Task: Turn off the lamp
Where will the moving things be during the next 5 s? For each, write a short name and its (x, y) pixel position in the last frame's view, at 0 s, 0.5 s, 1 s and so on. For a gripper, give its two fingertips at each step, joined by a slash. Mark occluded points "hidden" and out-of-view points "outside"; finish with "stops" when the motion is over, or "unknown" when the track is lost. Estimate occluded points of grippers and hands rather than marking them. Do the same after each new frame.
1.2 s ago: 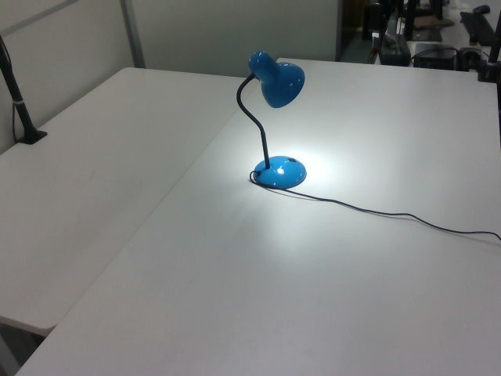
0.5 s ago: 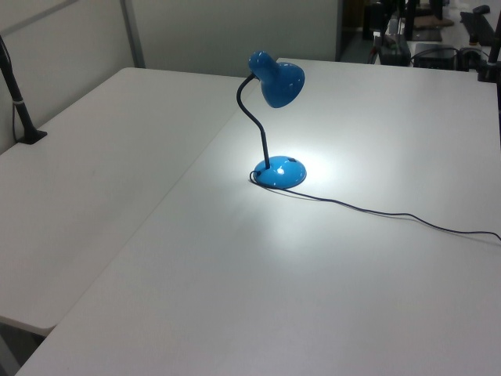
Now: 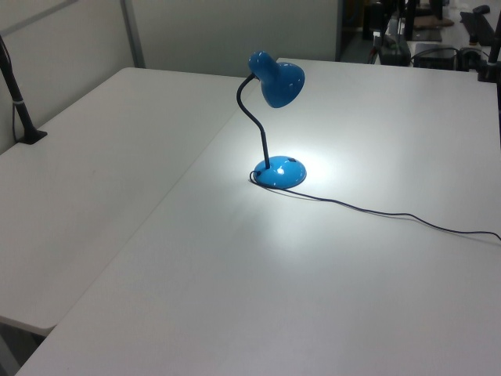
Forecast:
gripper: (393, 34)/(379, 45) (383, 45)/(379, 48) (374, 56)/(374, 56) (357, 84)/(357, 84) (335, 118)/(335, 118) (318, 137)/(318, 137) (304, 154)/(305, 154) (300, 156)/(300, 157) (295, 159)/(295, 159) stops

